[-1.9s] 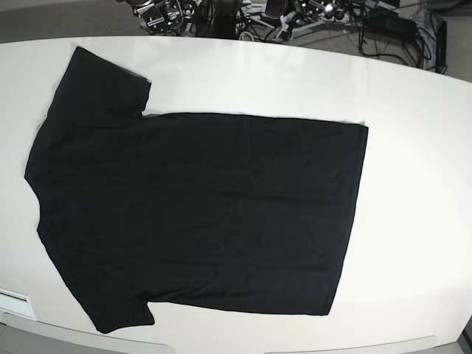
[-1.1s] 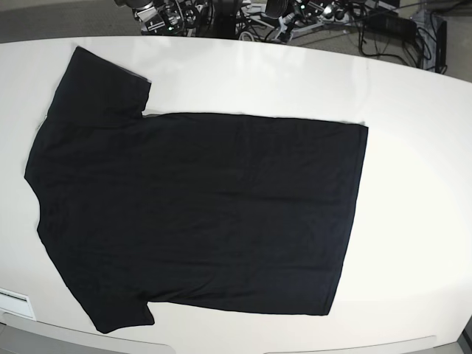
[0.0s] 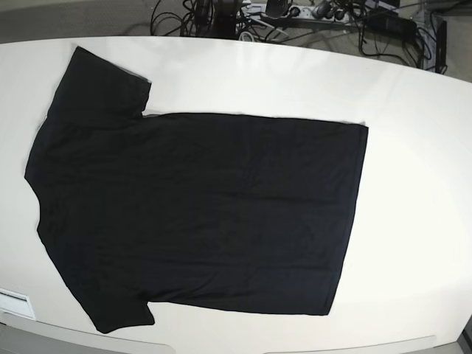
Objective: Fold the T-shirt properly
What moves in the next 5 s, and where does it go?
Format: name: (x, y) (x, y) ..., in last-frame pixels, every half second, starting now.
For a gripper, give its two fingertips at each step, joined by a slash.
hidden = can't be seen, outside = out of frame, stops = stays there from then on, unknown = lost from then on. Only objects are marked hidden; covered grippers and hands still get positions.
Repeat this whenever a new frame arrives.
black T-shirt: (184, 201) (184, 201) (184, 201) (184, 201) (184, 201) (184, 202) (184, 199) (182, 167) (181, 155) (178, 162) (176, 180)
robot's left gripper: outside (365, 27)/(364, 27) (360, 105)/(360, 104) (358, 125)/(356, 100) (342, 126)/(345, 107) (344, 119)/(344, 118) (344, 123)/(344, 122) (351, 101)/(351, 100) (354, 65)/(354, 64) (343, 122)/(343, 122) (335, 163)/(335, 162)
robot's right gripper: outside outside (102, 51)/(100, 51) (118, 66)/(117, 66) (117, 66)/(116, 67) (124, 70)/(101, 84) (99, 83)/(96, 84) (91, 41)/(88, 43) (84, 22)/(81, 23) (61, 84)/(58, 86) (80, 130)/(77, 132)

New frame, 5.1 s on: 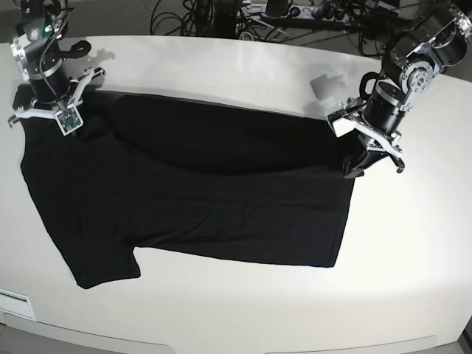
black T-shirt: (176, 181) (176, 184) (176, 185) (178, 171) (180, 148) (181, 129) (180, 127) (180, 125) (176, 121) stops
robot's left gripper: (340, 172)/(339, 171) (342, 203)/(335, 196) (327, 188)/(327, 188) (312, 166)/(311, 166) (327, 112)/(327, 111) (336, 100)/(336, 100) (339, 90)/(339, 89) (340, 90)/(340, 90) (341, 101)/(340, 101) (382, 181)/(382, 180) (390, 201)/(373, 204)
robot's right gripper: (79, 137)/(76, 139) (76, 174)/(54, 181) (74, 164)/(73, 165) (76, 131)/(75, 132) (76, 87)/(75, 87) (77, 66)/(76, 66) (76, 62)/(75, 63) (74, 60)/(73, 60) (66, 59)/(65, 59) (61, 86)/(60, 87) (61, 86)/(60, 86)

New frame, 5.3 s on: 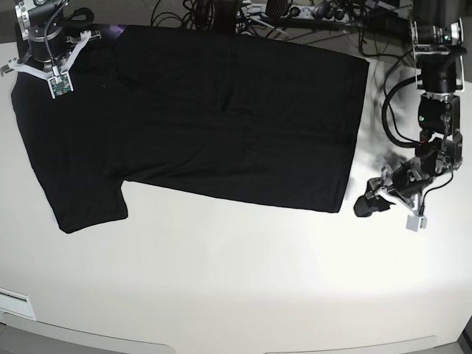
black T-shirt: (177, 117) (177, 117) (177, 117) (178, 117) (178, 117) (178, 117) (179, 117) (203, 119) (218, 117) (221, 111) (218, 104)
robot's left gripper: (364, 210)/(349, 212) (318, 207)/(306, 207) (319, 211)/(318, 211) (319, 208)/(318, 208) (319, 207)/(318, 207) (319, 208)/(318, 207) (315, 207)/(314, 206) (343, 233)/(342, 232) (341, 219)/(340, 219) (350, 219)/(349, 218) (360, 202)/(359, 201)
robot's right gripper: (61, 87)/(60, 87) (61, 88)/(60, 88) (58, 148)/(45, 150) (61, 214)/(42, 214) (56, 213)/(42, 206) (75, 207)/(64, 203) (72, 218)/(71, 218) (87, 166)/(85, 168) (98, 128)/(97, 129) (64, 131)/(63, 132) (67, 123)/(66, 124)

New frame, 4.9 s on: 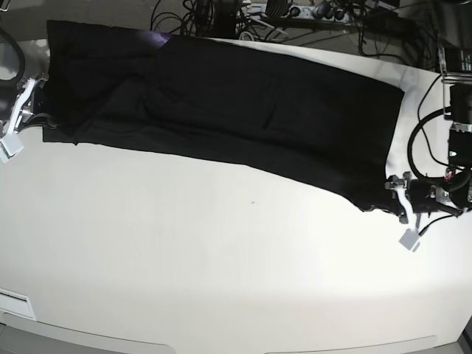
black T-shirt: (218, 105) (217, 100) (217, 98) (217, 98) (217, 98) (217, 98) (218, 97) (218, 97) (200, 105) (181, 114) (180, 114)
robot's left gripper: (352, 206)/(352, 205) (368, 193)/(367, 192) (362, 165)/(362, 165) (370, 168)/(359, 164) (375, 166)/(365, 162) (375, 166)/(365, 162) (375, 171)/(365, 167) (381, 192)/(371, 188) (424, 226)/(413, 227) (414, 212)/(405, 212) (402, 167)/(392, 167)
robot's right gripper: (68, 123)/(66, 124) (67, 123)/(66, 124) (67, 123)/(66, 124) (76, 105)/(60, 119) (71, 144)/(70, 144) (77, 102)/(76, 102) (69, 118)/(68, 118) (94, 116)/(93, 116) (117, 94)/(116, 94) (71, 117)/(70, 117) (82, 126)/(65, 126)

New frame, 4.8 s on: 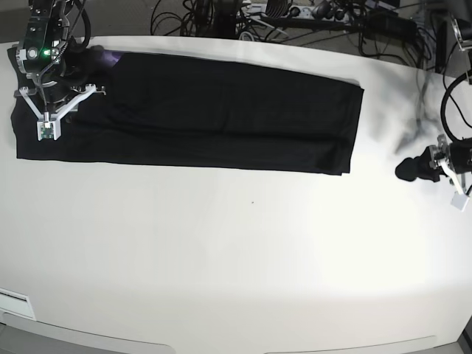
black T-shirt: (180, 114) (180, 114) (180, 114) (181, 114) (191, 119) (206, 125) (224, 132) (207, 131) (187, 131) (178, 130) (177, 129)
robot's left gripper: (405, 179)/(396, 179) (389, 154)/(379, 155) (350, 151)/(341, 152) (325, 144)/(316, 141) (323, 152)/(322, 151) (368, 169)/(366, 168) (367, 167)/(366, 166) (320, 176)/(319, 175) (257, 165)/(256, 163) (241, 168)/(241, 166) (224, 158)/(218, 147)
robot's right gripper: (74, 124)/(67, 124) (83, 124)/(65, 124) (83, 122)/(65, 123) (83, 122)/(65, 123) (77, 123)/(68, 123) (93, 146)/(91, 146) (105, 128)/(104, 129) (107, 127)/(106, 127) (107, 127)/(106, 128) (107, 126)/(106, 126) (111, 126)/(106, 127)

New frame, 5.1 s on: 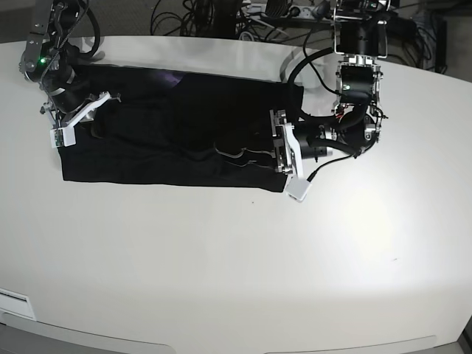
robot's left gripper: (224, 160)/(218, 148) (229, 153)/(222, 141) (247, 149)/(239, 139) (209, 139)/(209, 138) (175, 112)/(175, 112) (176, 152)/(173, 144) (191, 166)/(190, 166) (230, 141)/(230, 141) (197, 117)/(197, 116) (247, 142)/(246, 142) (263, 142)/(263, 141)

